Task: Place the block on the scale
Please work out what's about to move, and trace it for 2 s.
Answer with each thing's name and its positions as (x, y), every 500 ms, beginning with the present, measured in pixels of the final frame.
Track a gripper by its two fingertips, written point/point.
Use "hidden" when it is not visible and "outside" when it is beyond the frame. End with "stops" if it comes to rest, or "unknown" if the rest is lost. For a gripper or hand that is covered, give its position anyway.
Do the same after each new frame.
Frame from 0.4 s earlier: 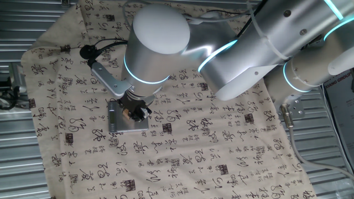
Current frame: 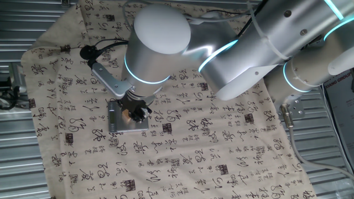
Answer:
gripper: (132, 118)/(124, 110) (132, 118)/(124, 110) (135, 119)/(123, 107) (137, 122)/(123, 108) (138, 124)/(127, 112)

